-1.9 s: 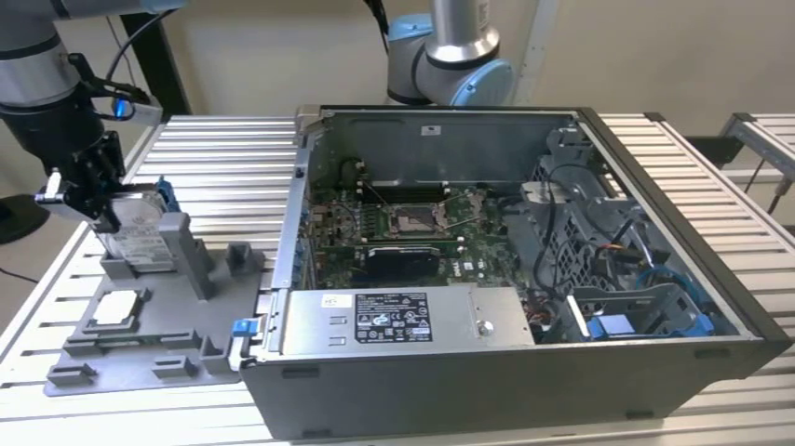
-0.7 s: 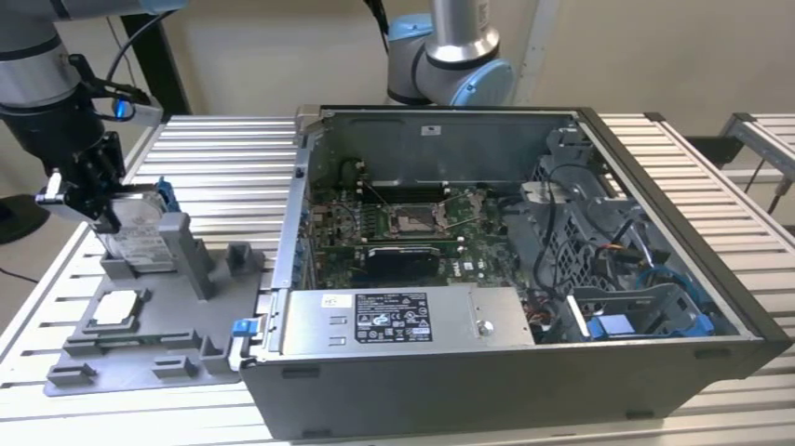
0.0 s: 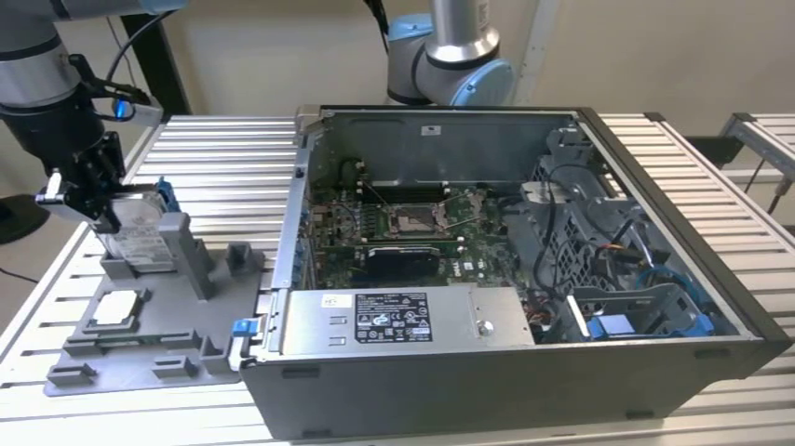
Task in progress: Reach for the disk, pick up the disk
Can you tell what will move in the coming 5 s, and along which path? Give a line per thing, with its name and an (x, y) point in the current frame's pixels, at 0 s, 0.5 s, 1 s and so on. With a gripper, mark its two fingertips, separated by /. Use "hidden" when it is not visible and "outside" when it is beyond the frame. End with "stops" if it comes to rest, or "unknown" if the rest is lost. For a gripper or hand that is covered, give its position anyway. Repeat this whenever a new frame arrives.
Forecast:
hard disk in blue caddy: (144, 230) (143, 227) (141, 224) (138, 220) (137, 216) (134, 212) (132, 209) (131, 206) (129, 203) (128, 200) (126, 197)
black two-finger gripper: (109, 230)/(117, 214) (107, 227)/(114, 210) (105, 223)/(112, 207) (102, 220)/(110, 204) (99, 217)/(107, 201) (97, 212)/(105, 196) (95, 208)/(102, 192) (92, 206)/(100, 190) (89, 203)/(97, 187) (88, 200)/(95, 184) (86, 197)/(93, 181)

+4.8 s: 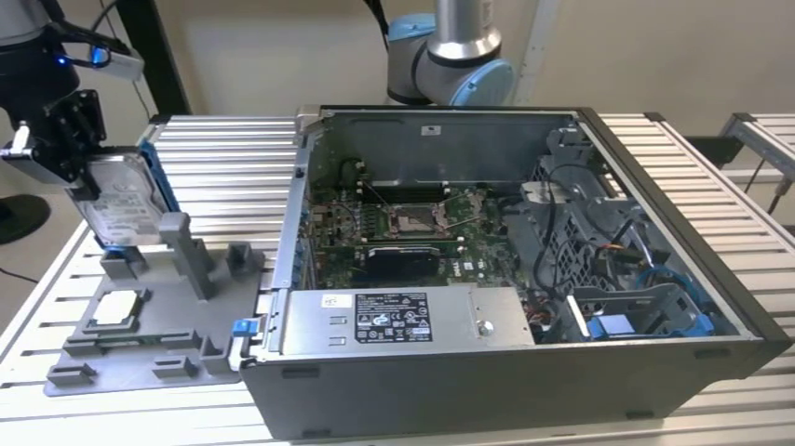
hard disk in blue caddy: (127, 198) (125, 196) (124, 193) (123, 190) (120, 186) (118, 181) (116, 177) (113, 172) (111, 168) (109, 163) (106, 158)
black two-finger gripper: (87, 198)/(94, 182) (85, 195)/(92, 179) (83, 192)/(90, 176) (80, 189)/(88, 172) (77, 184)/(85, 168) (74, 179)/(82, 163) (71, 174)/(79, 158) (68, 170)/(76, 154) (65, 165)/(73, 149) (62, 160)/(69, 144) (58, 154)/(65, 138)

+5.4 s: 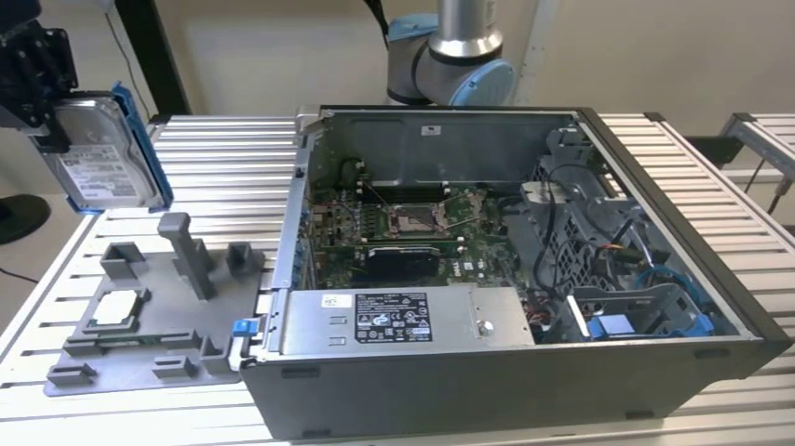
hard disk in blue caddy: (103, 154) (100, 148) (97, 143) (94, 137) (89, 129) (85, 121) (81, 112) (77, 103) (72, 95) (67, 86) (62, 77)
black two-finger gripper: (55, 150)/(62, 134) (51, 145)/(59, 128) (48, 139)/(56, 123) (44, 133)/(52, 117) (38, 125)/(46, 109) (32, 117)/(41, 101) (26, 108)/(35, 92) (20, 99)/(29, 84) (14, 89)/(23, 74) (9, 82)/(19, 67) outside

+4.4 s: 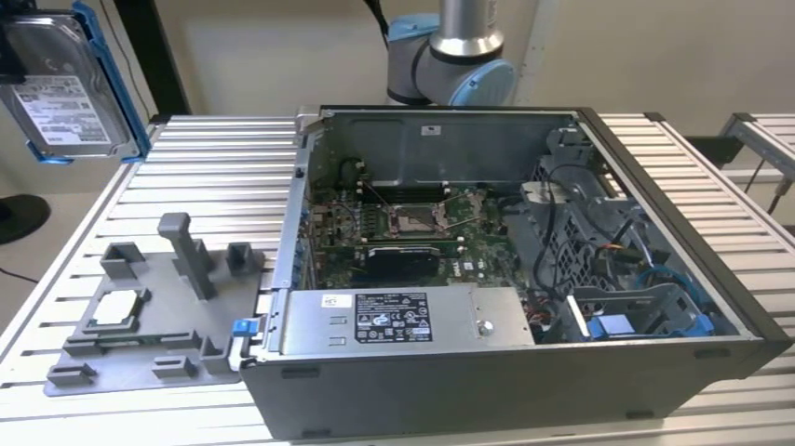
hard disk in blue caddy: (68, 88) (63, 79) (58, 69) (53, 60) (47, 50) (41, 39) (38, 33) (36, 31) (40, 31) (48, 31) (61, 31)
black two-finger gripper: (9, 82)/(19, 67) outside outside outside outside outside outside outside outside outside (0, 10)/(7, 0)

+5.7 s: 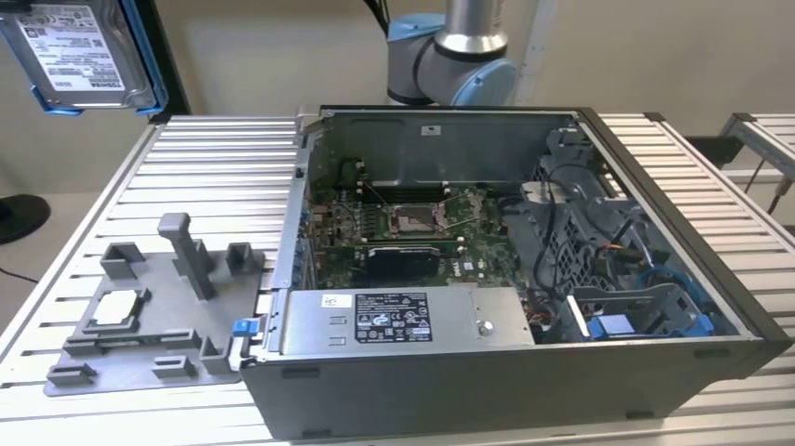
hard disk in blue caddy: (78, 31) (90, 32) (103, 33) (118, 35) (134, 36) (151, 37) (168, 37) (186, 37) (202, 37) (219, 37) (235, 37)
black two-finger gripper: (15, 10)/(26, 0) (27, 11)/(38, 1) (42, 12)/(52, 2) (60, 15)/(70, 4) (78, 17)/(87, 5) (97, 17)/(106, 6) (117, 17)/(124, 6) (136, 18)/(144, 6) (154, 18)/(161, 7) (173, 19)/(179, 7) (192, 19)/(197, 8)

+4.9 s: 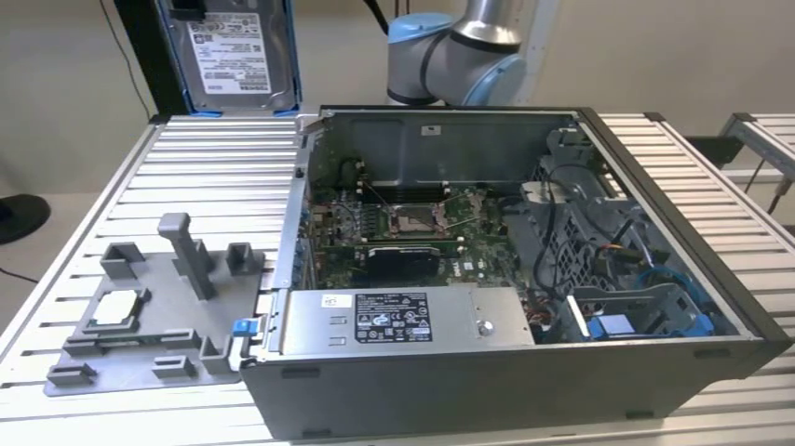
hard disk in blue caddy: (232, 37) (248, 37) (264, 37) (278, 37) (293, 37) (308, 37) (323, 37) (335, 37) (354, 37) (366, 37) (383, 37)
black two-finger gripper: (189, 19)/(194, 7) (206, 19)/(210, 8) (222, 20)/(227, 8) (240, 20)/(244, 9) (256, 20)/(259, 9) (271, 20)/(275, 9) (286, 20)/(289, 9) (301, 20)/(303, 9) (322, 20)/(323, 9) (335, 20)/(336, 9) (352, 20)/(354, 9)

